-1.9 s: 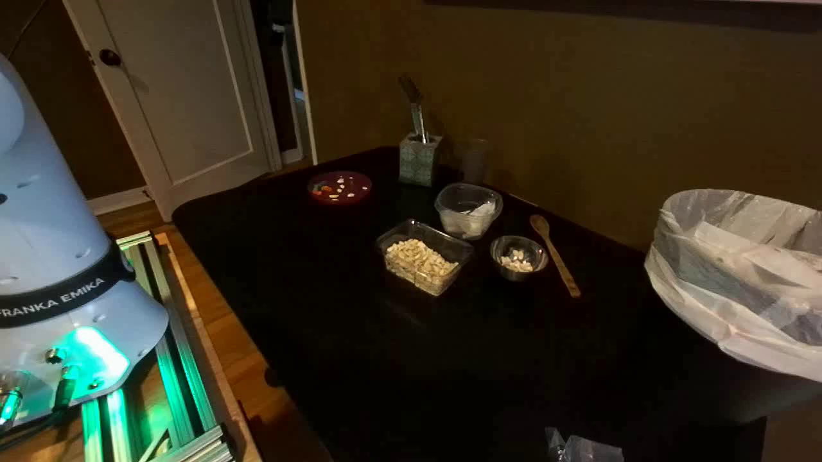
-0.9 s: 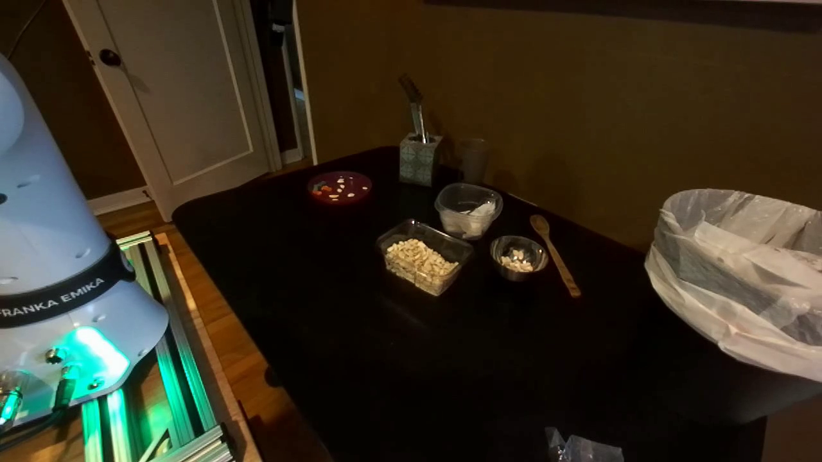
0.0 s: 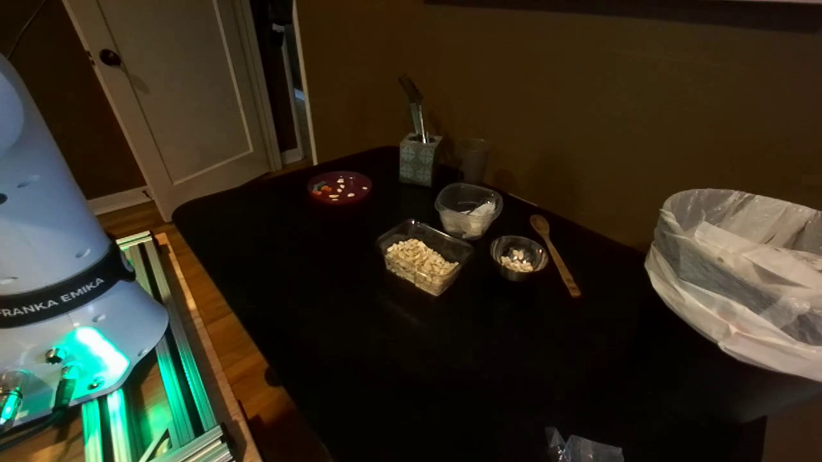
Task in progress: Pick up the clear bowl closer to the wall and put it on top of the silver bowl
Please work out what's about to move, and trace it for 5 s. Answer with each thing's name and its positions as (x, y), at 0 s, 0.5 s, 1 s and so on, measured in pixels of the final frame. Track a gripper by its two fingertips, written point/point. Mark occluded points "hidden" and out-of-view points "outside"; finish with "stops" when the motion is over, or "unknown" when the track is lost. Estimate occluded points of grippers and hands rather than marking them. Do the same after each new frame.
gripper: (278, 45)/(265, 26) (278, 45)/(265, 26) (278, 45)/(265, 26) (278, 45)/(265, 26) (278, 45)/(265, 26) (278, 45)/(265, 26) (278, 45)/(265, 26) (288, 42)/(276, 22) (331, 51)/(324, 35) (374, 87)/(375, 77) (380, 112)/(378, 103)

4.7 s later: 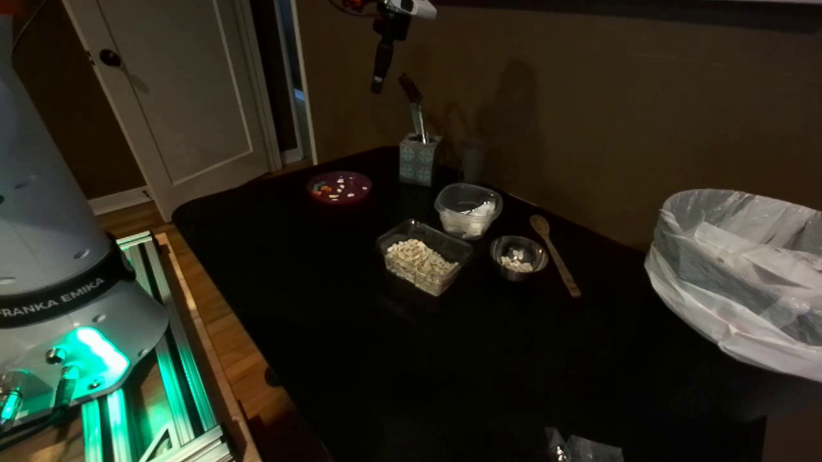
clear plastic bowl with white contents: (469, 210) (469, 210) (469, 210) (469, 210) (469, 210) (469, 210) (469, 211) (470, 211) (473, 200) (484, 184) (492, 193)
gripper: (378, 92)/(379, 82) (395, 130)/(387, 120) (414, 146)/(399, 132) (426, 167)/(401, 150) (442, 178)/(414, 164) (457, 196)/(431, 185) (451, 206)/(436, 198) (449, 201)/(447, 200) (455, 187)/(453, 187) (471, 162)/(469, 162) (477, 174)/(476, 174)

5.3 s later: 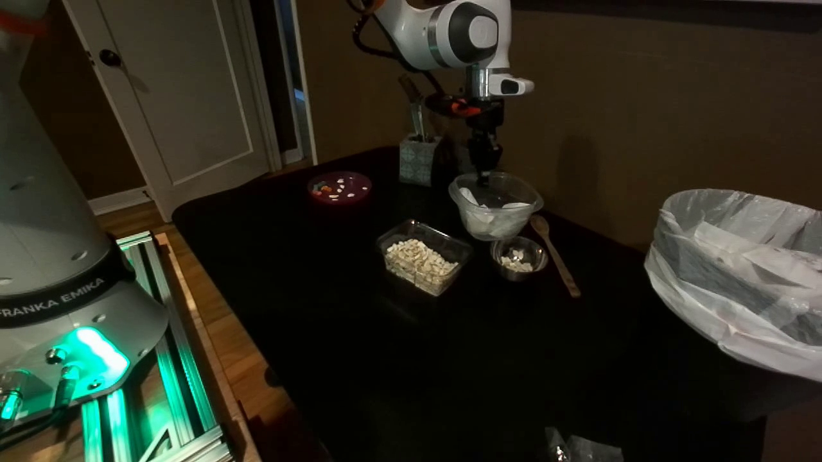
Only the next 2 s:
clear plastic bowl with white contents: (496, 205) (507, 213) (517, 220) (520, 227) (519, 232)
gripper: (484, 185)/(483, 185) (498, 195)/(497, 194) (511, 198)/(510, 198) (514, 205)/(513, 204) (515, 209)/(514, 208)

